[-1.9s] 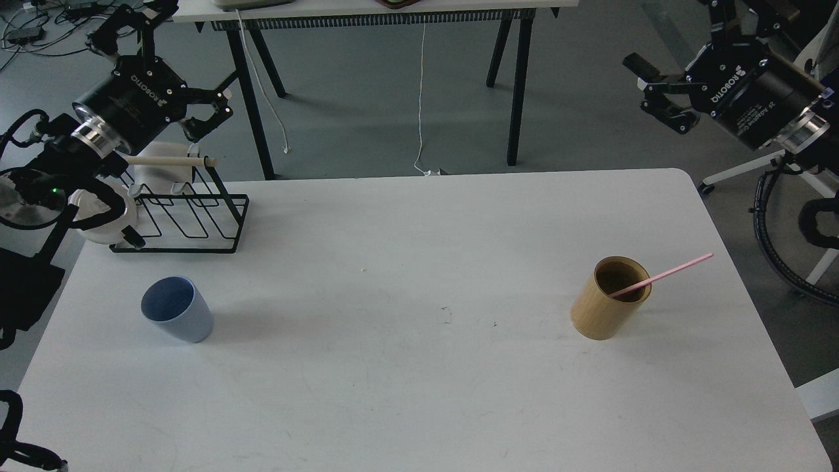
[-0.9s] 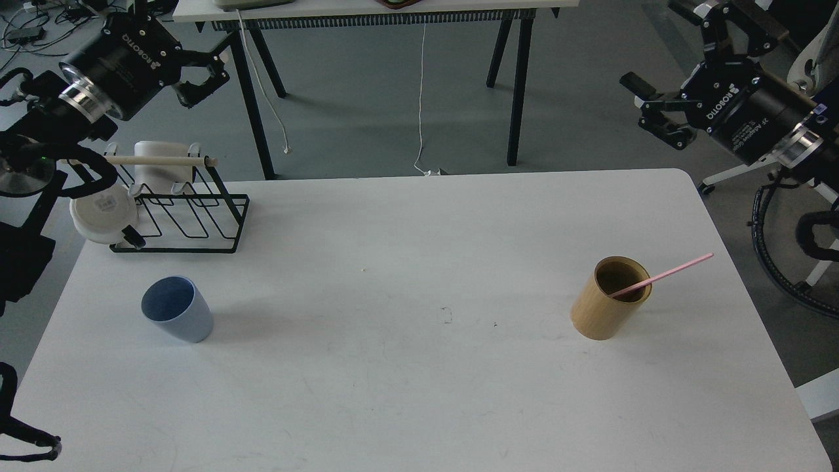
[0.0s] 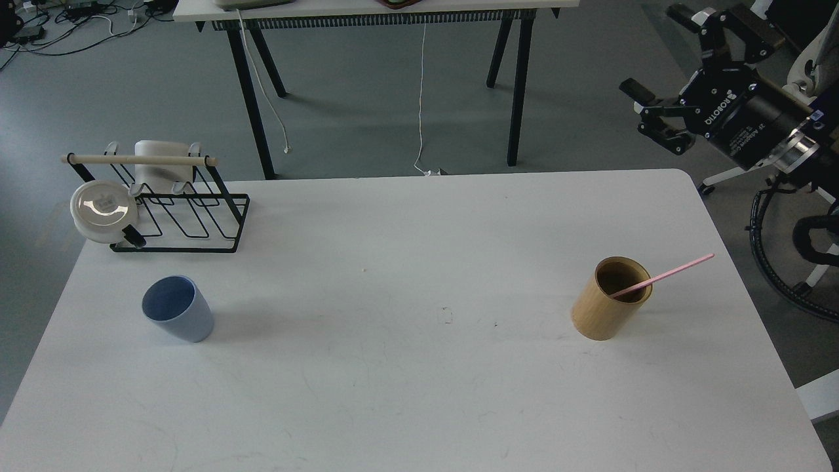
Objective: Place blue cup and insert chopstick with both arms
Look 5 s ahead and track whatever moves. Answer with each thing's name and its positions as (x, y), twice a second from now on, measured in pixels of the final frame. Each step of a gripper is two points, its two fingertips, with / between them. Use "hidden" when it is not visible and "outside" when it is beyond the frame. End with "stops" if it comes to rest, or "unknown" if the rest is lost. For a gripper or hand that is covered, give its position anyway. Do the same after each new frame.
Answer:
robot's left gripper: outside outside/(77, 9) (160, 91)/(114, 81) (122, 233)/(71, 212) (122, 290)/(73, 274) (130, 275)/(82, 262) (144, 274)/(96, 266) (160, 285)/(115, 278) (166, 304)/(122, 300) (165, 297)/(134, 294) (163, 296)/(140, 294)
robot's right gripper: (673, 11)/(628, 81) (675, 11)/(630, 81) (675, 18)/(630, 87) (670, 29)/(627, 96) (668, 32)/(625, 99) (669, 28)/(625, 96) (668, 31)/(625, 98) (668, 34)/(625, 101) stops

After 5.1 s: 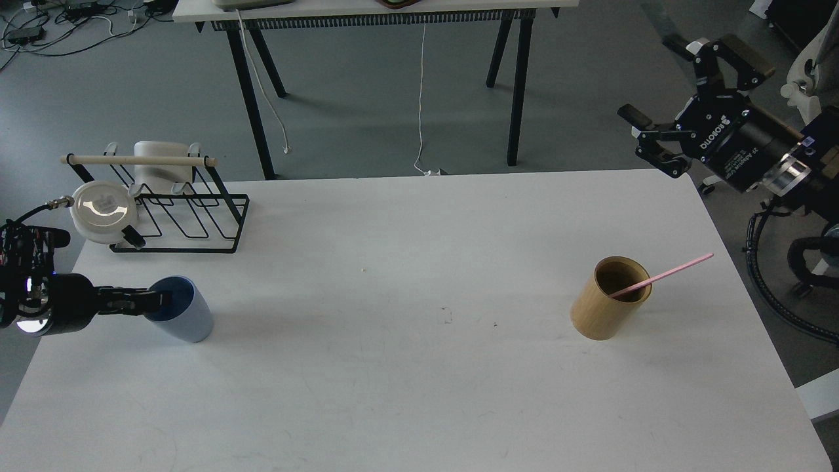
blue cup: (177, 309) (177, 309) (181, 305) (227, 297) (290, 285) (349, 279) (412, 306) (415, 311) stops
robot's left gripper: (162, 296)/(140, 294) (159, 291)/(146, 289) (150, 292)/(150, 292) (163, 270)/(163, 270) (237, 221)/(237, 221) (340, 250)/(340, 250) (409, 273)/(409, 273) (403, 284)/(403, 284) stops
robot's right gripper: (668, 41)/(625, 107) (669, 40)/(626, 106) (669, 43)/(626, 109) (690, 34)/(646, 99) (749, 52)/(706, 112) (779, 38)/(732, 100) (781, 40)/(733, 101) (780, 39)/(733, 101) (776, 44)/(729, 105) stops

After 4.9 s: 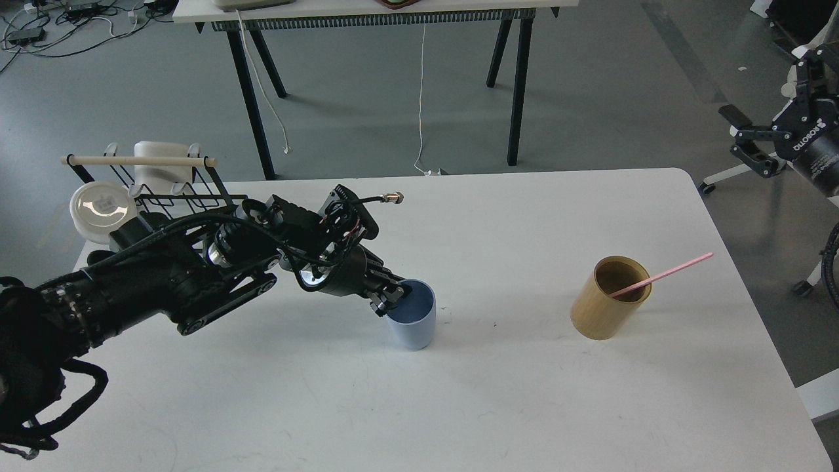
robot's left gripper: (406, 288)/(401, 281) (413, 283)/(408, 276) (416, 285)/(404, 266) (423, 274)/(401, 241) (402, 149)/(374, 146) outside outside/(195, 4) outside/(211, 26) outside/(222, 40) outside/(219, 47) outside/(220, 53)
robot's right gripper: (776, 45)/(729, 106) (774, 47)/(728, 108) (777, 44)/(730, 105) (778, 43)/(730, 104) (771, 25)/(719, 88) outside/(731, 60) (765, 98)/(782, 130) (757, 184)/(796, 190) (701, 233)/(738, 236) (669, 248)/(703, 251) (670, 257)/(691, 259)

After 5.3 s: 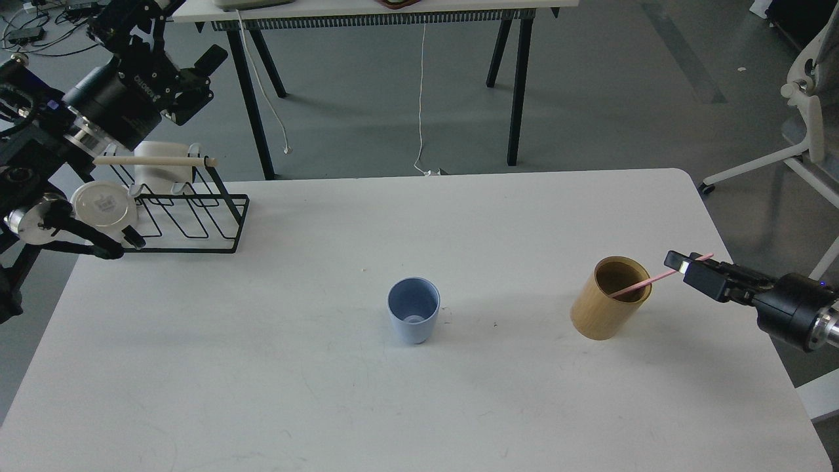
pink chopstick: (650, 281) (650, 281) (650, 282) (651, 284) (651, 285) (648, 280) (643, 271) (644, 260) (655, 246) (669, 240) (679, 224)
robot's left gripper: outside/(222, 53) outside/(219, 56) (194, 2)/(224, 59) (196, 9)/(225, 66) (198, 15)/(227, 71) (197, 20)/(225, 75) (200, 26)/(228, 81) (200, 30)/(228, 84) (206, 33)/(234, 86) stops
robot's right gripper: (671, 260)/(689, 261) (672, 259)/(683, 259) (674, 258)/(680, 259) (675, 257)/(678, 257) (676, 256)/(677, 256) (671, 248)/(671, 248) (670, 229)/(670, 230) (668, 212)/(668, 212) (690, 196)/(690, 196) (713, 185)/(713, 185) (725, 177)/(725, 177)

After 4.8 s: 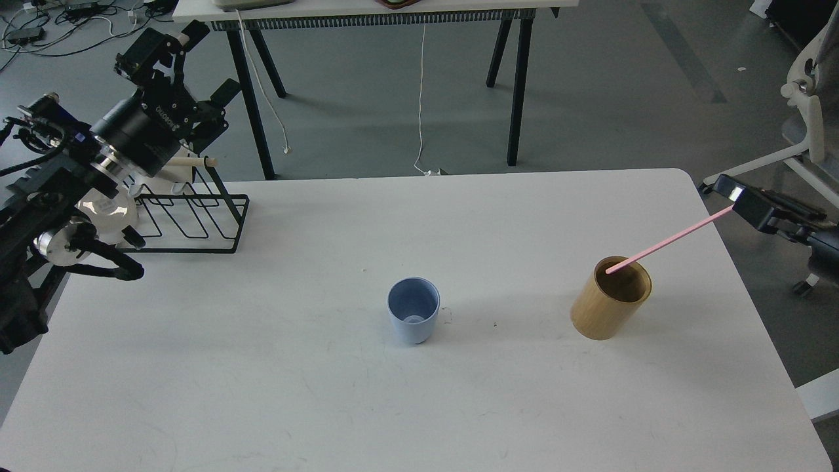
pink chopstick: (679, 236) (667, 206) (575, 201) (498, 219) (468, 236) (438, 253) (434, 265) (437, 276) (440, 286) stops
robot's left gripper: (209, 33)/(237, 87) (209, 33)/(237, 86) (216, 34)/(244, 88) (217, 45)/(244, 97) (217, 44)/(244, 97) (221, 46)/(248, 98) (221, 47)/(248, 99) (221, 51)/(248, 103) (221, 51)/(248, 103) (224, 42)/(253, 95) (220, 48)/(249, 100)
robot's right gripper: (722, 183)/(722, 183) (723, 148)/(723, 148) (606, 142)/(606, 142) (516, 156)/(516, 156) (449, 173)/(449, 173) (438, 193)/(438, 193) (437, 205)/(439, 204) (433, 210)/(439, 206) (425, 206)/(451, 189) (498, 55)/(504, 92) (647, 11)/(590, 69)

